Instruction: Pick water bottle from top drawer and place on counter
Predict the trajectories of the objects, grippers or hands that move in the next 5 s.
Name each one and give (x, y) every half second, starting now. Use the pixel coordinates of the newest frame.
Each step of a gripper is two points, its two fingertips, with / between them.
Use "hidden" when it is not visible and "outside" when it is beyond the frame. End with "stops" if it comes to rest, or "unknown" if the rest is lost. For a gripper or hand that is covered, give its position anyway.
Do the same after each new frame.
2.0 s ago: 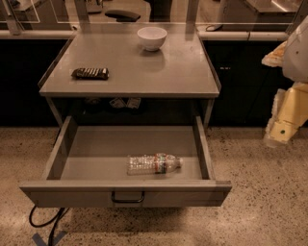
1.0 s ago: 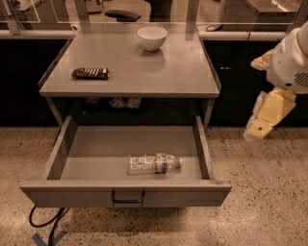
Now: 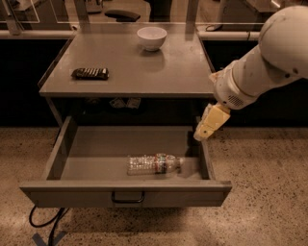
robot gripper with yellow fingers: (198, 137)/(211, 77) (187, 153)/(196, 92) (182, 160)/(189, 101) (160, 189)/(168, 131) (150, 195)/(161, 138) (146, 190)/(156, 133) (135, 180)/(144, 123) (135, 184)/(146, 130) (135, 179)/(146, 126) (135, 166)/(145, 114) (136, 167)/(147, 117)

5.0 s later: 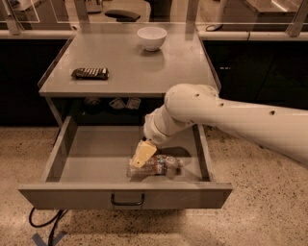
clear plastic water bottle: (154, 166) (154, 166) (154, 166) (154, 166) (154, 168) (154, 168) (153, 164) (149, 142) (145, 125) (141, 110) (137, 95)
robot gripper with yellow fingers: (136, 167)/(147, 117) (140, 169)/(154, 122) (139, 168)/(153, 120) (142, 182)/(154, 136) (144, 185)/(154, 145) (144, 182)/(152, 148) (144, 172)/(149, 151) (139, 151)/(145, 130) (135, 134)/(141, 113) (131, 120)/(136, 99) (127, 106)/(132, 84)

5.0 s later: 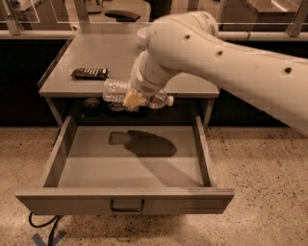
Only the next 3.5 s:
clear plastic water bottle: (137, 95) (128, 53) (128, 44) (135, 49) (143, 58) (146, 64) stops
robot gripper with yellow fingers: (127, 106)/(132, 84) (120, 66)/(124, 43) (120, 57)/(124, 36) (128, 61)/(132, 41) (136, 68)/(140, 50) (140, 73)/(143, 54) (140, 73)/(143, 52) (140, 73)/(143, 47)

